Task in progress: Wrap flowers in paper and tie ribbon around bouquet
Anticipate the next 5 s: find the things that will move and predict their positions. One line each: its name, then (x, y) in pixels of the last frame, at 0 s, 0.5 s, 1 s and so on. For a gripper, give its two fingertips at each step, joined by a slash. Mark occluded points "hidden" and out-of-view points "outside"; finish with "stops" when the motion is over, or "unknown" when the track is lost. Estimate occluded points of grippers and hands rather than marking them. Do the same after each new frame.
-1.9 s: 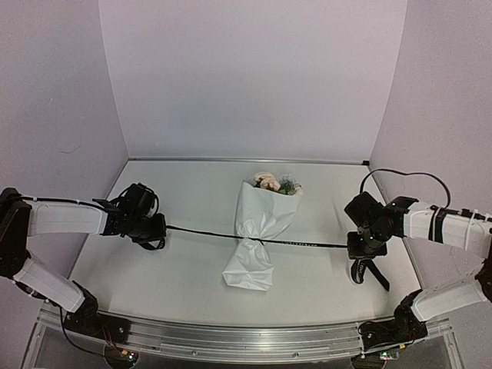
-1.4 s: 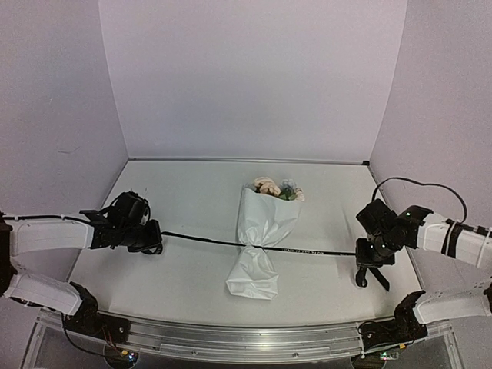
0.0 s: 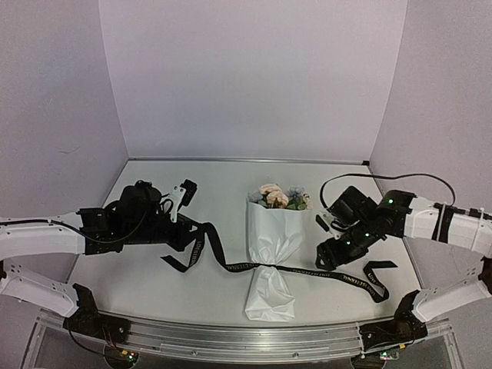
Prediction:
black ribbon with gold lettering: (281, 268) (281, 268) (281, 268) (282, 268) (286, 269) (299, 271) (302, 273) (303, 274) (303, 274) (298, 273) (293, 272)
left gripper: (202, 224)/(201, 228) (202, 219)/(201, 223) (201, 217)/(200, 221) (203, 220)/(202, 224) (224, 237)/(223, 242) (265, 250)/(263, 255) (278, 263)/(275, 267) (281, 269)/(278, 273) (281, 268)/(278, 272) (283, 268)/(280, 271) (288, 269)/(284, 273)
right gripper: (317, 264)/(329, 271) (240, 257)/(252, 264) (217, 257)/(231, 264) (217, 249)/(229, 258) (245, 268)/(253, 275) (288, 270)/(298, 282) (319, 271)/(329, 283) (345, 278)/(351, 288) (354, 282)/(358, 293) (355, 273)/(357, 282) (337, 264)/(340, 268)

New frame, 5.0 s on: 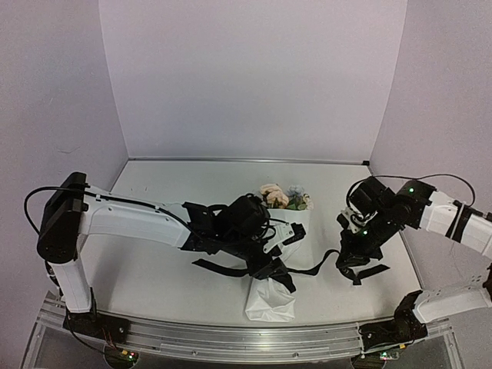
black ribbon with gold lettering: (293, 272) (288, 274) (283, 275) (282, 275) (282, 275) (277, 281) (275, 285) stops
left gripper: (288, 269)/(284, 273) (301, 262)/(296, 271) (313, 256)/(306, 269) (306, 253)/(302, 261) (298, 251)/(295, 255) (267, 265)/(265, 270) (257, 277)/(255, 281) (254, 287)/(252, 290) (254, 286)/(252, 289) (254, 283)/(251, 287) (256, 280)/(253, 285)
right gripper: (337, 264)/(340, 268) (323, 260)/(327, 264) (311, 257)/(315, 261) (315, 266)/(319, 270) (318, 274)/(322, 278) (310, 298)/(314, 301) (302, 298)/(306, 301) (296, 290)/(299, 293) (298, 295)/(302, 298) (294, 292)/(302, 299) (293, 287)/(301, 297)

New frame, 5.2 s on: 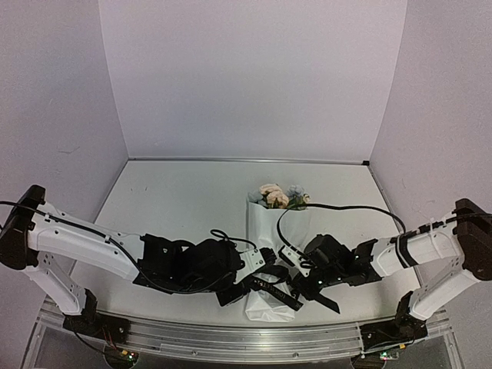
left gripper: (257, 279)/(254, 284) (258, 277)/(255, 282) (256, 270)/(254, 275) (245, 268)/(243, 272) (240, 264)/(237, 269) (232, 265)/(230, 270) (226, 267)/(224, 271) (226, 267)/(224, 271) (241, 265)/(239, 269) (261, 267)/(259, 272) (279, 274)/(274, 280)
right gripper: (292, 286)/(301, 297) (300, 282)/(311, 294) (299, 279)/(308, 288) (286, 271)/(291, 278) (284, 270)/(289, 277) (285, 271)/(290, 277) (285, 271)/(290, 276) (278, 268)/(282, 271) (284, 258)/(288, 261) (288, 247)/(292, 250) (281, 240)/(285, 243)

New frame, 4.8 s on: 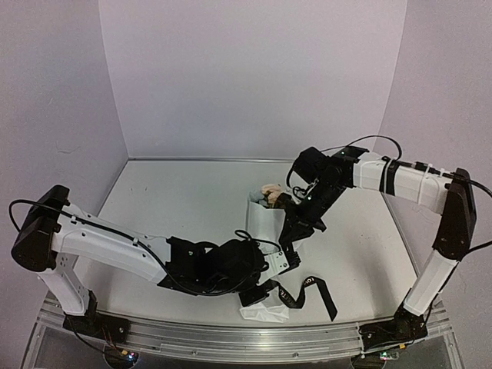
left gripper: (278, 282)/(276, 286) (281, 259)/(269, 268) (281, 253)/(276, 261) (276, 247)/(276, 261) (274, 246)/(273, 253) (269, 242)/(268, 247) (267, 244)/(265, 248) (265, 248)/(263, 253) (263, 252)/(261, 257) (259, 253)/(258, 258) (251, 242)/(249, 246)
right gripper: (281, 241)/(284, 244) (282, 240)/(286, 243) (267, 239)/(271, 241) (265, 240)/(269, 242) (271, 244)/(275, 247) (287, 257)/(290, 261) (268, 278)/(272, 282) (270, 281)/(274, 286) (272, 285)/(276, 289) (276, 287)/(281, 292) (284, 282)/(289, 288)

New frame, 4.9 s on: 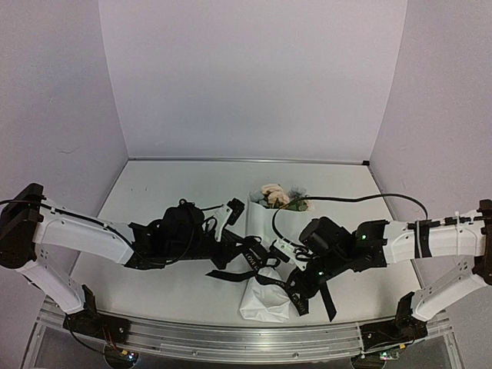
left gripper: (251, 241)/(249, 246) (251, 243)/(249, 248) (256, 251)/(254, 257) (281, 274)/(277, 280) (270, 259)/(263, 267) (254, 238)/(253, 241) (251, 248)/(250, 251) (248, 244)/(246, 247) (255, 251)/(252, 255) stops
right gripper: (286, 286)/(291, 291) (275, 269)/(280, 274) (267, 262)/(271, 267) (264, 259)/(268, 264) (264, 261)/(268, 265) (264, 261)/(268, 266) (263, 260)/(267, 265) (263, 261)/(267, 266) (260, 258)/(264, 263) (258, 253)/(262, 260) (255, 251)/(259, 258)

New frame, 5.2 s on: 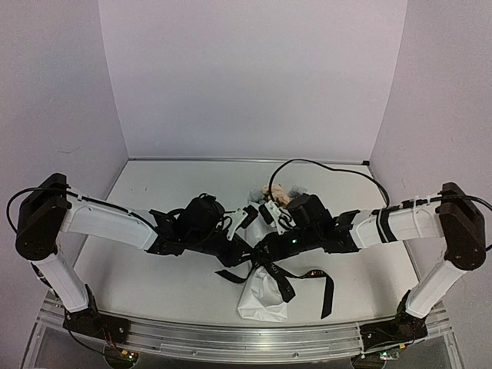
left gripper: (257, 251)/(254, 257) (256, 251)/(254, 255) (259, 248)/(257, 252) (260, 246)/(258, 250) (261, 244)/(258, 249) (261, 243)/(259, 247) (260, 243)/(258, 247) (259, 242)/(256, 247) (256, 240)/(254, 245) (245, 235)/(243, 240) (228, 240)/(226, 244)
right gripper: (254, 251)/(258, 258) (254, 251)/(258, 258) (264, 248)/(269, 256) (271, 263)/(276, 270) (278, 279)/(283, 285) (286, 289)/(291, 295) (294, 284)/(299, 290) (302, 278)/(307, 286) (310, 274)/(315, 282) stops

